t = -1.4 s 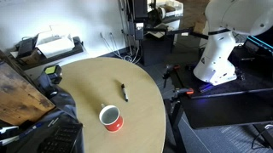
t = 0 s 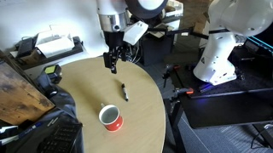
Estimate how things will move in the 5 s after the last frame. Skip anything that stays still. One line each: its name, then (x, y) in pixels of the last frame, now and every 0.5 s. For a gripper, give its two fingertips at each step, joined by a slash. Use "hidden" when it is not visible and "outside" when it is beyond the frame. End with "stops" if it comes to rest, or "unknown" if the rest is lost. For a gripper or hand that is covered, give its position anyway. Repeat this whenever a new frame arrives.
black and white marker: (125, 93) (125, 93) (125, 93) (125, 93) (125, 93) (125, 92) (124, 91) (123, 90) (124, 79) (125, 66) (131, 55)
gripper: (123, 62)/(114, 73) (131, 70)/(120, 79) (129, 85)/(115, 90) (123, 86)/(110, 91) (126, 85)/(114, 90) (128, 85)/(117, 90) (127, 88)/(122, 90) (124, 87)/(121, 88) (119, 73)/(116, 74) (124, 57)/(121, 58) (131, 49)/(128, 49)

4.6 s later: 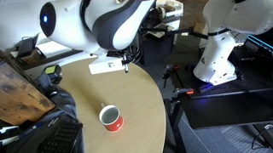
black and white marker: (125, 63) (132, 54) (132, 54) hidden hidden hidden (107, 106) (109, 110) stops
gripper: (126, 55)/(123, 56) (132, 47)/(129, 48) (132, 47)/(129, 48) (130, 59)/(127, 59) (112, 69)/(108, 69) (101, 81)/(97, 81) (102, 89)/(99, 90) (106, 99)/(103, 100) (109, 103)/(106, 104) (112, 104)/(104, 106) (112, 91)/(98, 95)

